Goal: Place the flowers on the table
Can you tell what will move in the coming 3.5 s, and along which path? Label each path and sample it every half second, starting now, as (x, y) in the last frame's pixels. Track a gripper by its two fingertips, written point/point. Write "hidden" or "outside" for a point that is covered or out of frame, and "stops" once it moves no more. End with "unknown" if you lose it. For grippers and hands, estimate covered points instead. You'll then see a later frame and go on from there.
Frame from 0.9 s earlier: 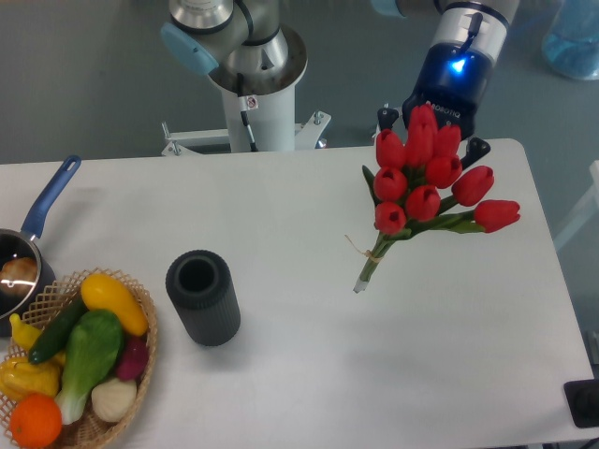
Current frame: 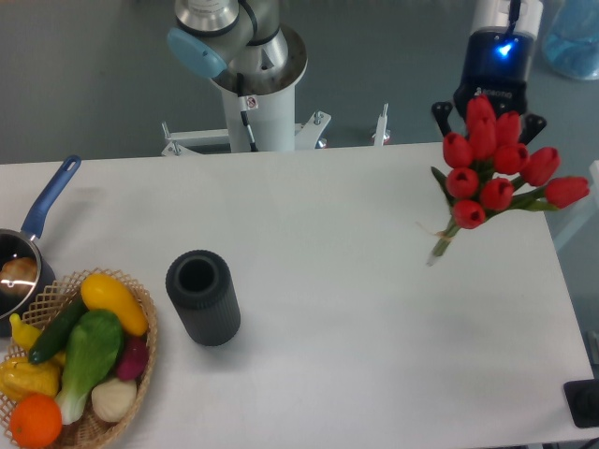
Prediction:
red tulip bouquet: (499, 174) (501, 179) (439, 236) (403, 272) (389, 291) (388, 300) (387, 308) (387, 315)
gripper: (479, 191)/(462, 188) (496, 176)/(480, 177) (448, 214)/(435, 212) (418, 253)/(406, 249) (401, 273)/(390, 268) (395, 283)/(383, 277) (450, 274)/(398, 258) (501, 256)/(438, 256)

